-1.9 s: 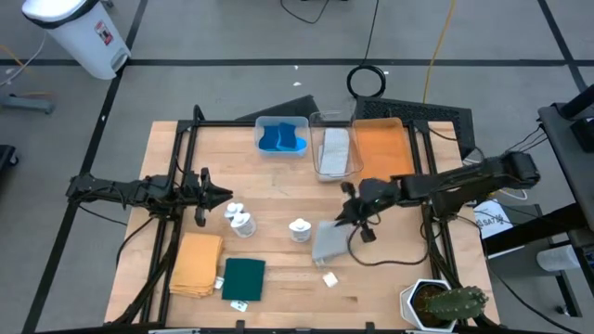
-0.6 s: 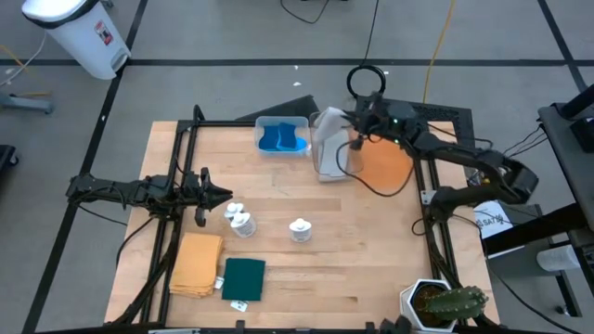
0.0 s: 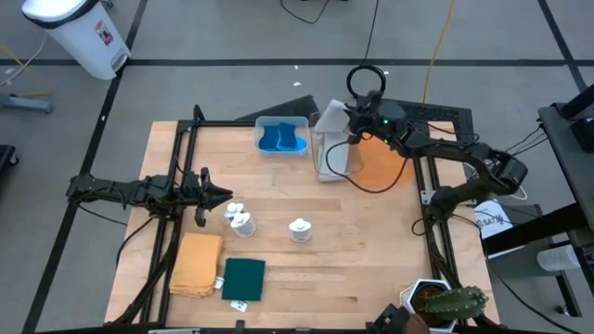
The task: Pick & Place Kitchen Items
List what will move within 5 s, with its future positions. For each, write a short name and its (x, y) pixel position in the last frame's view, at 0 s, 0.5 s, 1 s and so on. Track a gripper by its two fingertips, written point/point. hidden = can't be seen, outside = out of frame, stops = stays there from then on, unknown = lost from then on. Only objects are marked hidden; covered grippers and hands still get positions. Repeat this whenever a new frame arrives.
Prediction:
gray cloth with tag: (330, 126) (330, 135) (331, 143) (333, 151) (334, 156) (334, 159) (334, 161) (334, 162) stops
robot's right gripper: (345, 105)/(345, 105) (339, 117)/(339, 117) (338, 136)/(338, 136) (340, 152)/(340, 151) (339, 159)/(339, 159) (339, 168)/(340, 162) (337, 165)/(338, 158) (334, 158)/(337, 143) (341, 174)/(342, 162) (343, 174)/(343, 165) (342, 179)/(342, 171)

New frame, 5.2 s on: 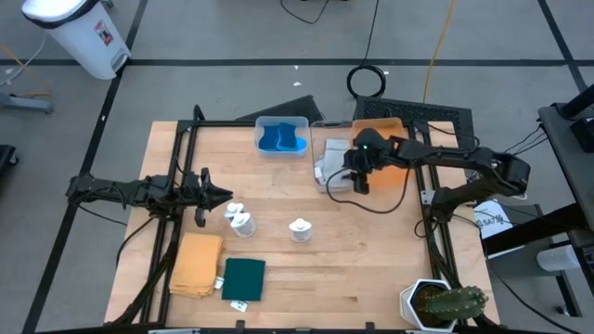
gray cloth with tag: (334, 168) (334, 168) (334, 169) (334, 170) (334, 174) (335, 177) (335, 178) (334, 173) (332, 156) (332, 153) (332, 163)
robot's right gripper: (342, 175)/(342, 167) (339, 172)/(340, 164) (341, 179)/(341, 173) (339, 184)/(338, 175) (341, 188)/(340, 179) (343, 192)/(342, 185) (342, 191)/(341, 188) (336, 173)/(336, 173) (335, 130)/(335, 130) (337, 131)/(337, 131) (337, 154)/(337, 154)

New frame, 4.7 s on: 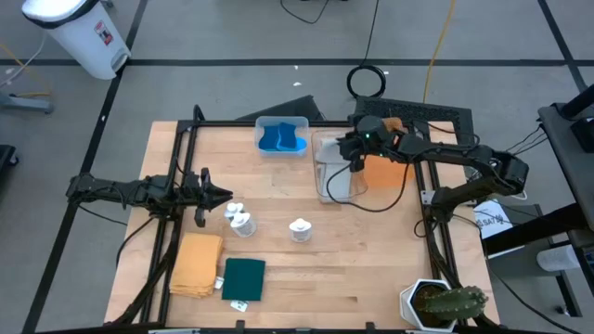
gray cloth with tag: (332, 159) (332, 166) (333, 168) stops
robot's left gripper: (233, 194)/(233, 198) (233, 194)/(233, 198) (233, 194)/(233, 198) (233, 194)/(233, 198) (233, 194)/(233, 198) (233, 194)/(233, 198) (233, 194)/(233, 198) (232, 188)/(231, 191) (223, 197)/(222, 201) (201, 228)/(206, 240) (210, 230)/(211, 243)
robot's right gripper: (336, 140)/(336, 140) (337, 171)/(337, 171) (340, 182)/(340, 179) (341, 185)/(340, 174) (336, 171)/(338, 159) (353, 163)/(355, 152) (368, 168)/(370, 158) stops

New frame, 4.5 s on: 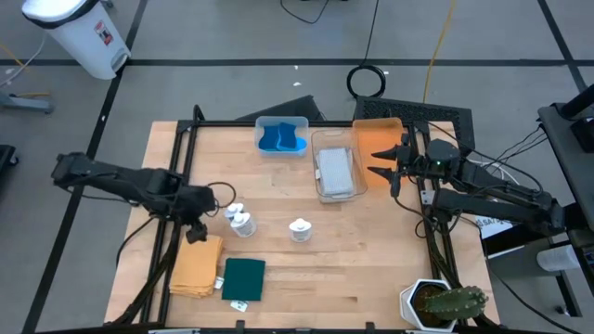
orange cloth: (196, 264) (196, 267) (195, 269) (196, 271) (200, 268) (206, 260) (219, 242) (251, 206) (282, 170) (297, 168) (299, 169)
dark green scouring pad: (243, 279) (243, 279) (243, 279) (243, 279) (244, 279) (247, 278) (253, 274) stops
robot's left gripper: (201, 228)/(206, 240) (210, 230)/(211, 243) (201, 242)/(202, 251) (202, 245)/(202, 247) (212, 245)/(212, 245) (212, 237)/(212, 237) (212, 238)/(212, 238) (236, 195)/(236, 196) (273, 154)/(273, 154) (292, 154)/(292, 155) (293, 153)/(293, 154)
robot's right gripper: (369, 165)/(371, 155) (368, 166)/(371, 156) (368, 167)/(370, 157) (367, 167)/(370, 157) (367, 167)/(370, 156) (367, 167)/(370, 157) (367, 167)/(370, 157) (367, 166)/(369, 156) (361, 166)/(364, 156) (342, 154)/(344, 144) (306, 166)/(307, 143)

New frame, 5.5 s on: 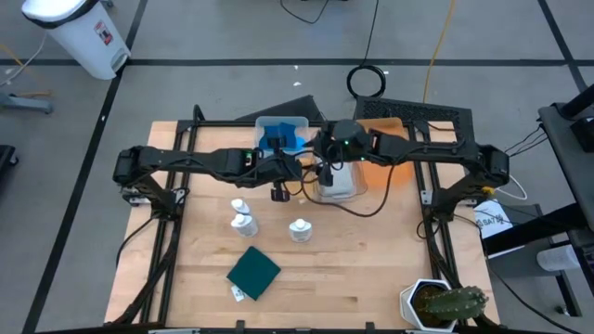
robot's left gripper: (295, 163)/(295, 163) (298, 162)/(298, 164) (281, 138)/(283, 146) (286, 154)/(288, 174) (289, 155)/(292, 172) (292, 162)/(292, 163) (289, 159)/(289, 160) stops
robot's right gripper: (301, 165)/(303, 147) (304, 162)/(304, 161) (314, 158)/(314, 158) (315, 164)/(315, 164) (315, 166)/(315, 166) (315, 168)/(315, 167) (333, 161)/(335, 148) (321, 147)/(324, 127) (304, 162)/(305, 145) (306, 159)/(308, 142) (301, 161)/(303, 144)

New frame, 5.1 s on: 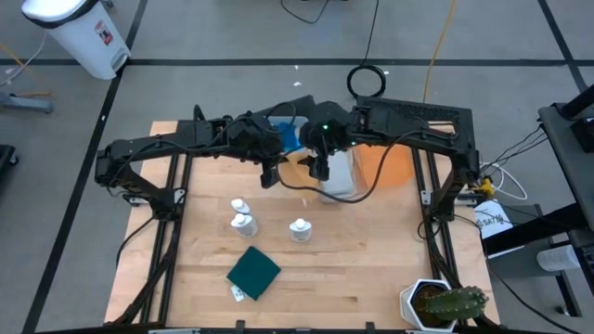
orange cloth: (300, 173) (300, 173) (301, 173) (300, 176) (300, 177) (300, 177) (305, 175) (313, 171) (322, 164) (327, 147) (327, 146)
robot's left gripper: (289, 156)/(289, 157) (289, 157)/(289, 157) (289, 159)/(289, 160) (291, 164)/(291, 165) (291, 165)/(291, 165) (292, 164)/(292, 165) (290, 164)/(290, 165) (293, 160)/(294, 162) (278, 151)/(280, 161) (275, 154)/(276, 164) (274, 155)/(275, 164)
robot's right gripper: (300, 162)/(302, 145) (308, 151)/(311, 135) (312, 154)/(315, 136) (306, 165)/(306, 147) (302, 170)/(302, 153) (304, 175)/(304, 159) (305, 165)/(305, 164) (318, 156)/(318, 156) (330, 154)/(330, 154) (340, 118)/(340, 118) (338, 143)/(338, 143)

